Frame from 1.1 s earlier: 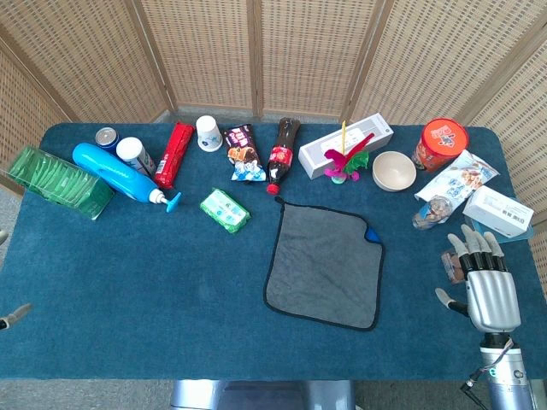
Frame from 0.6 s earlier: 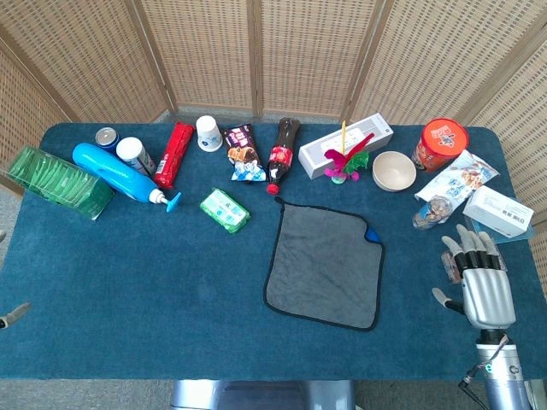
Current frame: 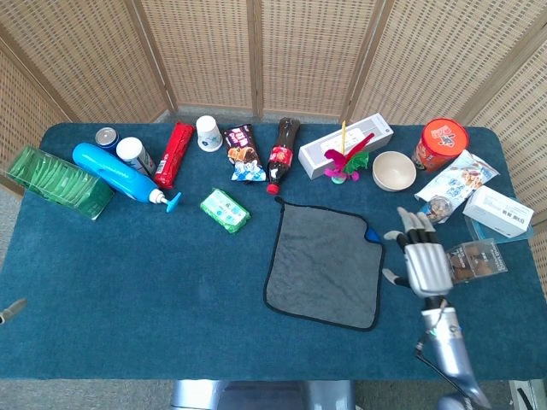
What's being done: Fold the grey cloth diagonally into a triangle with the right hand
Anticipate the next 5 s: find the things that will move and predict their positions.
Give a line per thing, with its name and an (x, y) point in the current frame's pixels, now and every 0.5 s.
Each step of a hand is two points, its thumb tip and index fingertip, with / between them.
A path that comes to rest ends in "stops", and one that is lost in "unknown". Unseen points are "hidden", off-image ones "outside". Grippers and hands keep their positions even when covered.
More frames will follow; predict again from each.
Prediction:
grey and blue cloth: (325, 264) (325, 264) (325, 264) (325, 264) (325, 264) (325, 264) (325, 264) (324, 264) (321, 265) (319, 267) (315, 271)
right hand: (384, 271)/(385, 237) (365, 257)/(367, 226) (363, 248)/(366, 219) (368, 244)/(370, 216) (372, 245)/(375, 218) (374, 242)/(378, 225) (373, 237)/(377, 230) (365, 241)/(368, 234) (350, 245)/(353, 239) (338, 252)/(341, 246) (324, 268)/(326, 262)

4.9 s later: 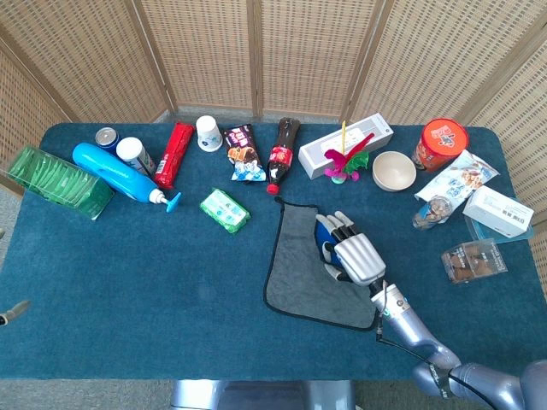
grey and blue cloth: (315, 270) (313, 273) (311, 275) (310, 277) (308, 279) stops
left hand: (29, 302)/(3, 231) (28, 302)/(4, 231) (29, 302)/(5, 231) (30, 302)/(6, 231) (32, 303)/(9, 231) (31, 303)/(8, 231) (32, 303)/(9, 231) (31, 303)/(8, 231) (32, 304)/(9, 232) (33, 303)/(11, 232) (36, 303)/(16, 232)
right hand: (326, 266)/(328, 260) (316, 278)/(319, 272) (311, 289)/(313, 283) (308, 302)/(309, 296) (300, 309)/(301, 302) (292, 316)/(292, 309) (285, 316)/(285, 309) (284, 314)/(285, 307) (271, 337)/(274, 308) (287, 319)/(291, 288) (336, 282)/(338, 247)

